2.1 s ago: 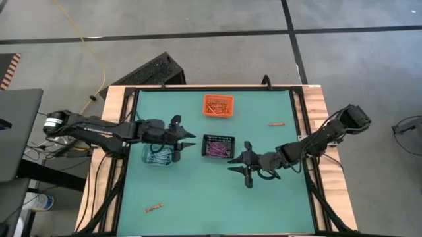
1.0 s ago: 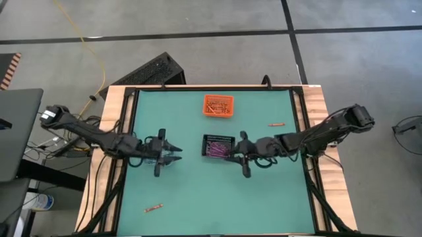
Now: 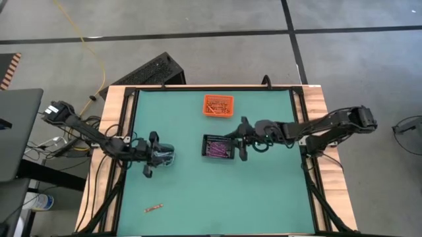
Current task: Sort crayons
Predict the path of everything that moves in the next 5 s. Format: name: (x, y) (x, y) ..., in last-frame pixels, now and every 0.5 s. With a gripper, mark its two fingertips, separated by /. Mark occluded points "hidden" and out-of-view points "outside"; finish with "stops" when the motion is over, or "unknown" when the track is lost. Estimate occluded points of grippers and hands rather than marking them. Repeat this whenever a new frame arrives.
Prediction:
robot's right gripper: (223, 142)/(224, 138) (228, 130)/(230, 126) (243, 122)/(247, 120) (270, 126)/(272, 122) (277, 126)/(276, 122) (274, 127)/(274, 123) (273, 126)/(273, 126) (259, 120)/(259, 120) (236, 114)/(236, 113) (220, 107)/(221, 106) (220, 107)/(221, 104)

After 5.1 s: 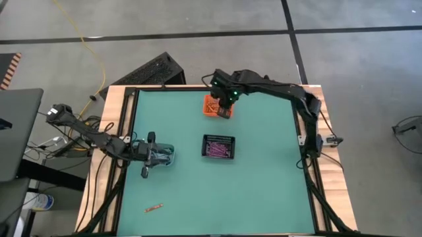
orange crayon: (154, 208) (154, 208) (154, 208) (154, 208) (158, 203) (165, 196) (195, 146) (217, 110) hidden (219, 105) (219, 105)
robot's left gripper: (170, 153)/(169, 159) (171, 172)/(170, 178) (167, 201)/(165, 208) (161, 206)/(160, 213) (156, 206)/(156, 210) (168, 196)/(168, 196) (209, 142)/(209, 143) (222, 109)/(222, 109) (221, 104)/(221, 104) (218, 100)/(218, 105) (204, 99)/(204, 102)
robot's right gripper: (221, 107)/(222, 104) (224, 134)/(225, 130) (229, 169)/(229, 164) (225, 175)/(226, 171) (227, 179)/(227, 175) (231, 187)/(231, 183) (238, 196)/(238, 192) (235, 190)/(235, 185) (233, 178)/(232, 174) (237, 171)/(236, 167) (240, 158)/(239, 153)

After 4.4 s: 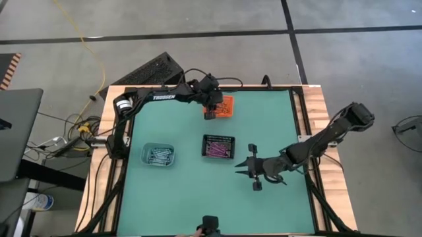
robot's left gripper: (219, 101)/(219, 105) (209, 97)/(209, 101) (185, 110)/(185, 112) (172, 120)/(172, 120) (168, 124)/(168, 125) (168, 127)/(168, 128) (169, 130)/(169, 131) (169, 136)/(169, 136) (164, 116)/(164, 117) (164, 118)/(164, 118) (164, 122)/(165, 122)
robot's right gripper: (235, 172)/(235, 168) (239, 162)/(238, 158) (252, 149)/(251, 144) (263, 135)/(264, 131) stops

